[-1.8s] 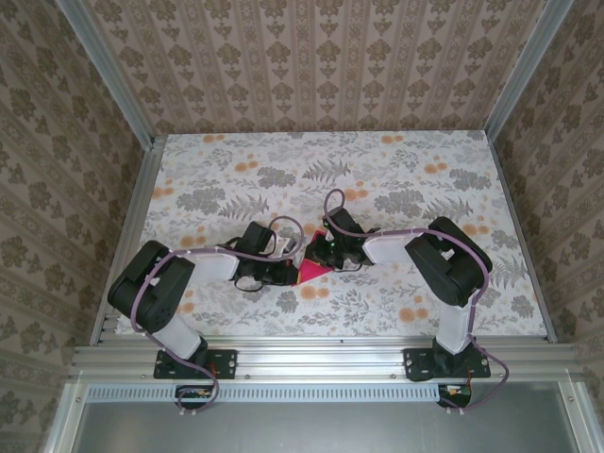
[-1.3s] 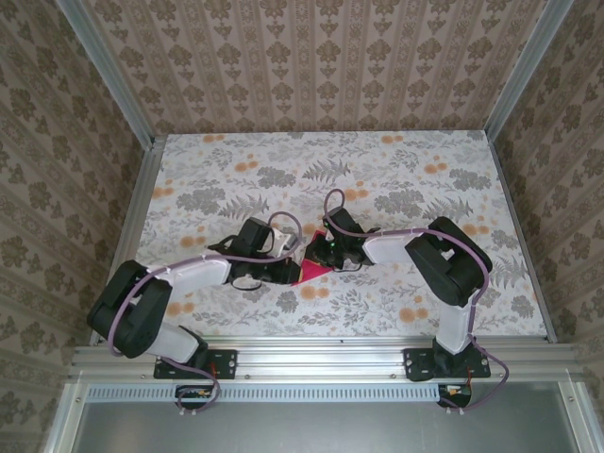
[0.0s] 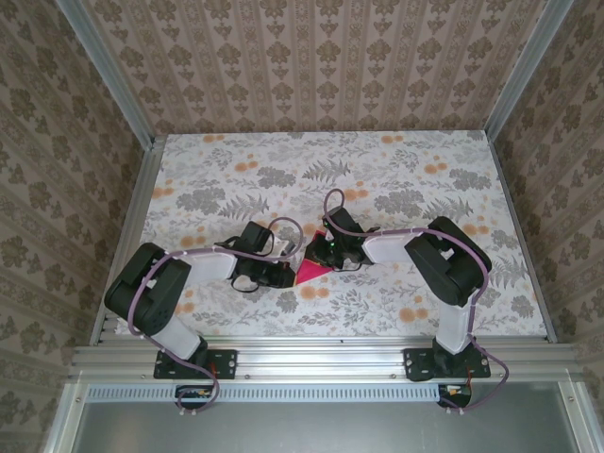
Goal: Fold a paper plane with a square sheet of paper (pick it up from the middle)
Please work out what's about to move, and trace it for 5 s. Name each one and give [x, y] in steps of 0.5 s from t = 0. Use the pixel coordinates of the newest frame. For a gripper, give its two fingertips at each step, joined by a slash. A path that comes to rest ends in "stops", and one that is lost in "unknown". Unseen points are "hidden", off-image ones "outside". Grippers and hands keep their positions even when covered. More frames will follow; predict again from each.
robot's left gripper: [297, 281]/[297, 281] [289, 285]/[289, 285] [297, 268]/[298, 268] [304, 274]/[305, 274] [304, 274]/[304, 274] [304, 274]/[304, 274] [304, 275]/[304, 275] [304, 275]/[304, 275] [305, 275]/[305, 275] [305, 275]/[305, 275] [306, 281]/[307, 281]
robot's right gripper: [306, 255]/[309, 257] [305, 255]/[308, 257] [305, 255]/[308, 257] [305, 255]/[308, 257] [308, 251]/[312, 252] [305, 256]/[307, 257] [312, 254]/[315, 256] [319, 248]/[322, 250] [330, 237]/[333, 240] [344, 227]/[347, 230] [342, 236]/[346, 239]

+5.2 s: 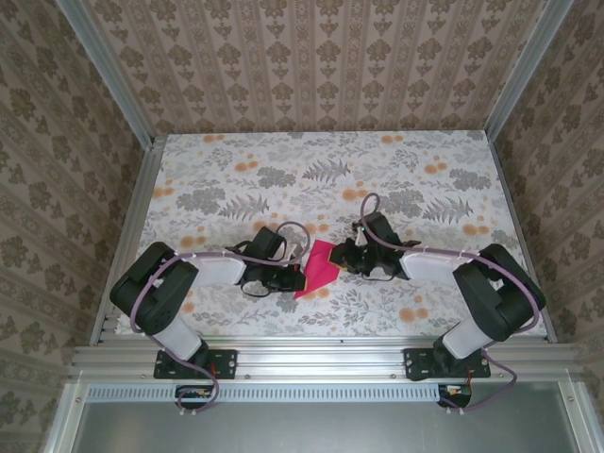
robot's left gripper: [308, 286]/[308, 286] [309, 287]/[309, 287] [309, 287]/[309, 287] [306, 288]/[306, 288] [299, 265]/[300, 265] [290, 277]/[291, 277] [303, 286]/[304, 286] [303, 289]/[303, 289] [298, 287]/[298, 287] [294, 286]/[294, 286] [291, 288]/[291, 288]
robot's right gripper: [329, 257]/[333, 260] [315, 267]/[318, 269] [332, 252]/[336, 254] [344, 242]/[348, 244] [316, 264]/[319, 265] [306, 274]/[308, 275] stops

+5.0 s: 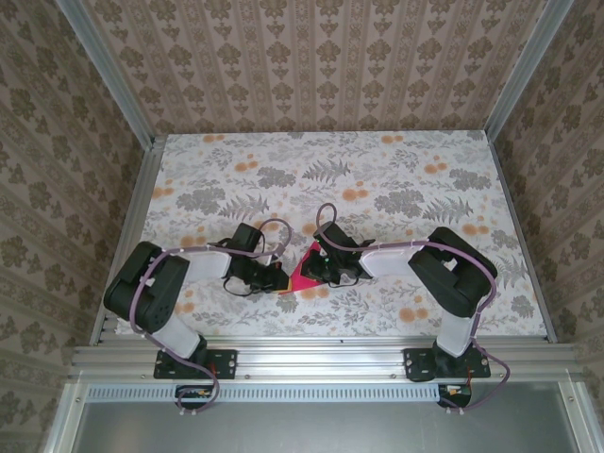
robot's left gripper: [291, 288]/[291, 288] [284, 290]/[285, 290] [282, 291]/[282, 290] [271, 296]/[272, 296] [272, 270]/[281, 270] [288, 269]/[299, 269] [293, 275]/[302, 276] [300, 280]/[306, 280] [303, 281]/[309, 281] [301, 282]/[308, 281] [295, 276]/[302, 275]
robot's right gripper: [303, 272]/[305, 273] [303, 272]/[305, 272] [303, 272]/[305, 272] [304, 270]/[306, 270] [314, 250]/[322, 253] [332, 270]/[342, 275] [323, 270]/[333, 275] [321, 268]/[330, 273] [319, 262]/[327, 268] [316, 261]/[324, 267] [314, 258]/[322, 263]

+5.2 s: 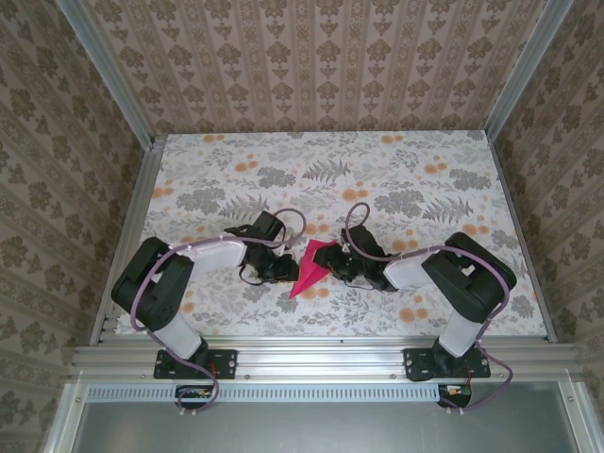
pink folded paper: [314, 264] [313, 263] [333, 239] [360, 257] [317, 275] [315, 276] [321, 276] [324, 273] [327, 271] [332, 266] [334, 262]
robot's left gripper: [294, 279]/[300, 278] [294, 280]/[299, 279] [281, 261]/[287, 260] [236, 257]/[247, 254] [231, 264]/[243, 261] [241, 270]/[253, 266] stops
robot's right gripper: [313, 258]/[320, 263] [313, 259]/[315, 260] [333, 237]/[333, 237] [357, 251]/[359, 251] [305, 271]/[317, 265] [307, 272]/[329, 264] [314, 287]/[335, 271] [318, 284]/[335, 268] [330, 268]/[335, 264] [328, 270]/[344, 259] [327, 280]/[345, 268]

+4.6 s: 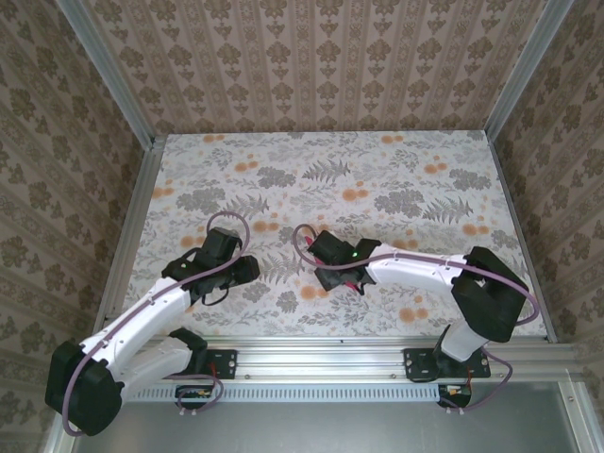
pink folded paper: [333, 265] [334, 262] [332, 258] [319, 259] [314, 262] [314, 261] stops
robot's left gripper: [243, 270]/[256, 266] [243, 270]/[256, 266] [243, 270]/[256, 266] [236, 268]/[250, 264] [243, 269]/[257, 265] [272, 272]/[286, 270] [283, 272]/[297, 269] [295, 269]/[309, 264] [306, 262]/[315, 258] [311, 258]/[312, 257] [312, 255]/[312, 255]
robot's right gripper: [326, 274]/[345, 261] [329, 281]/[344, 271] [339, 263]/[340, 262] [318, 281]/[332, 271] [314, 271]/[325, 266] [322, 261]/[323, 261] [331, 264]/[331, 264] [329, 263]/[329, 263] [329, 263]/[330, 263] [330, 263]/[334, 264] [328, 270]/[338, 264]

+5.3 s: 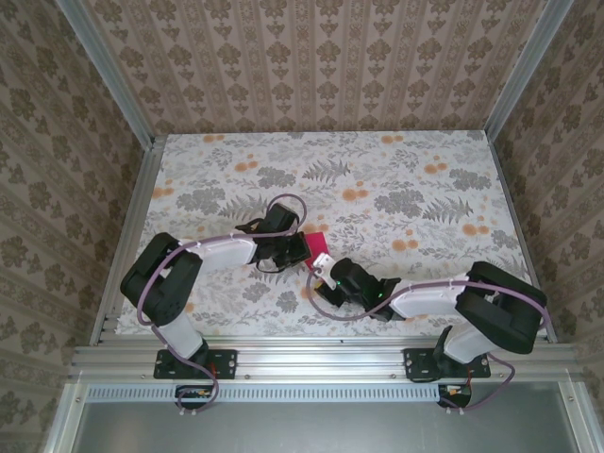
robot's left gripper: [311, 255]/[311, 255] [311, 255]/[312, 255] [310, 257]/[312, 255] [294, 252]/[309, 243] [288, 253]/[301, 247] [305, 259]/[312, 256] [318, 254]/[325, 251] [322, 252]/[330, 250] [322, 254]/[329, 252] [320, 251]/[332, 248] [322, 252]/[335, 249]
robot's right gripper: [318, 281]/[326, 271] [321, 276]/[325, 270] [323, 274]/[323, 274] [318, 282]/[319, 282] [318, 278]/[318, 278] [320, 275]/[320, 275] [320, 274]/[322, 274] [321, 272]/[325, 273] [328, 274]/[328, 274] stops

